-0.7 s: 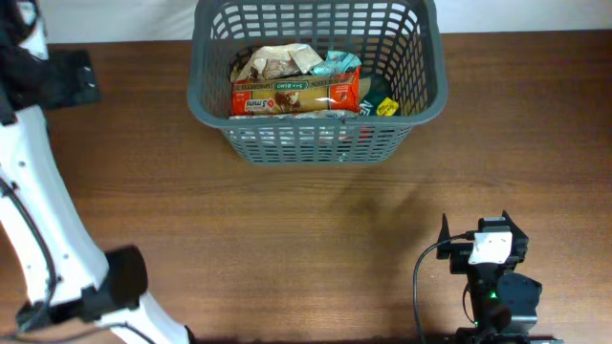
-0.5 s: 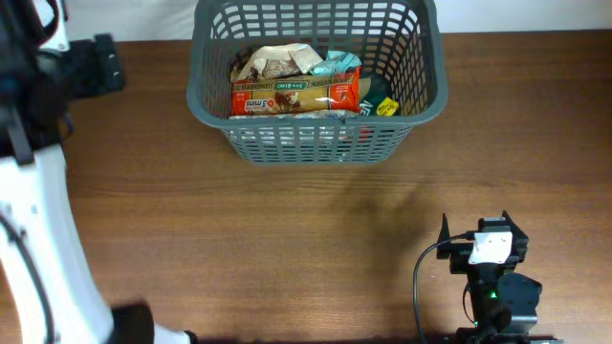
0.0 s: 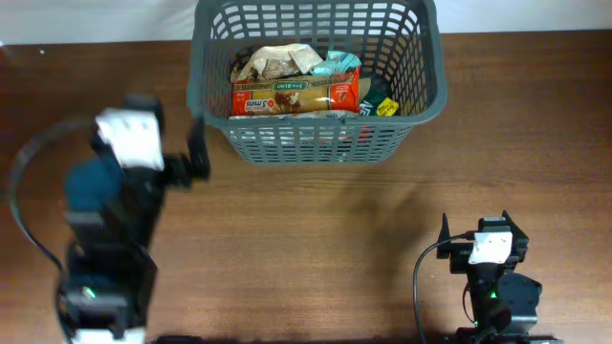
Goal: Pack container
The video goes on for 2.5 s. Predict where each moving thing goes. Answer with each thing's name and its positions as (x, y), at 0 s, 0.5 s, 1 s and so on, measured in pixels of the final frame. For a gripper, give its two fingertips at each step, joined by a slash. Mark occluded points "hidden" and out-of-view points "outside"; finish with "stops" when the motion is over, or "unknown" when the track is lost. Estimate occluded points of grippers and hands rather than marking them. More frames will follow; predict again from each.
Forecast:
robot's left gripper: (132, 111)/(198, 116) (165, 197)/(220, 202) (176, 212)/(227, 217) stops

